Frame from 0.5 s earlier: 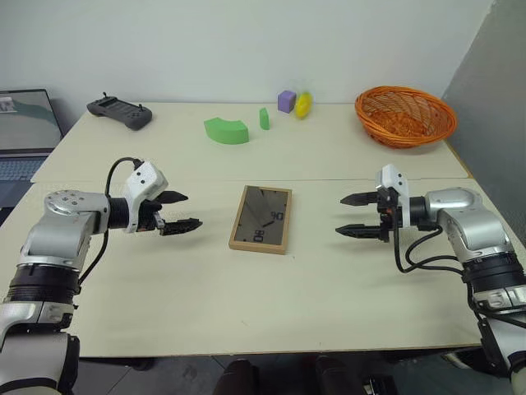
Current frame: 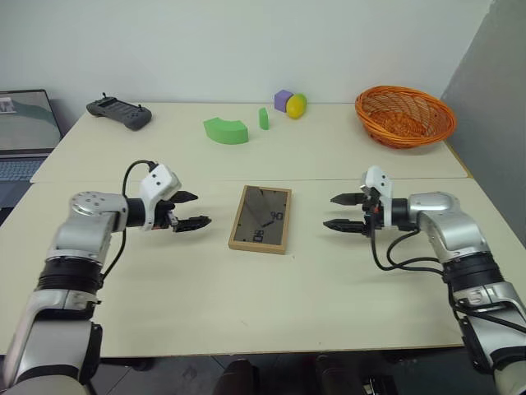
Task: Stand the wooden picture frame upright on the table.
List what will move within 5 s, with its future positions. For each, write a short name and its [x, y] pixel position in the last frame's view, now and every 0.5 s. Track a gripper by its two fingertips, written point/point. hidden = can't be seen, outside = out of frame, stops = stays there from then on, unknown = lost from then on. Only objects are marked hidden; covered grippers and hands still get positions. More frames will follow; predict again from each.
wooden picture frame: [261, 219] [265, 230] [268, 242] [270, 251] [267, 252] [265, 252] [253, 251] [255, 247] [258, 216] [262, 191] [260, 191]
left gripper: [198, 197]/[212, 220] [212, 218]/[222, 232] [227, 238]/[232, 244] [228, 261]/[230, 260] [234, 262]/[238, 261] [240, 264]/[246, 261] [250, 267]/[260, 266] [248, 264]/[253, 262] [250, 237]/[253, 233] [254, 213]/[258, 210] [253, 212]/[256, 209]
right gripper: [330, 200]/[323, 223] [320, 217]/[314, 231] [309, 233]/[305, 239] [304, 246]/[302, 246] [300, 248]/[298, 248] [295, 250]/[294, 249] [285, 253]/[284, 253] [288, 253]/[286, 252] [294, 218]/[291, 227] [277, 179]/[266, 197] [282, 175]/[268, 203]

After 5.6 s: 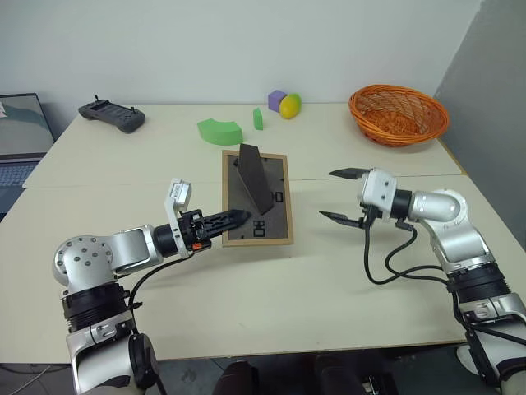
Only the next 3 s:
wooden picture frame: [256, 197] [268, 204] [276, 207] [281, 194] [276, 178] [272, 184] [272, 187]
left gripper: [248, 217]/[251, 214] [260, 223]/[263, 219] [264, 226]/[267, 222] [246, 212]/[250, 207] [216, 188]/[230, 190] [213, 188]/[240, 203] [222, 195]/[248, 212]
right gripper: [329, 174]/[319, 211] [296, 197]/[289, 176] [289, 198]/[284, 185] [287, 190]/[286, 188] [282, 189]/[280, 196] [281, 197]/[276, 204] [284, 200]/[276, 209]

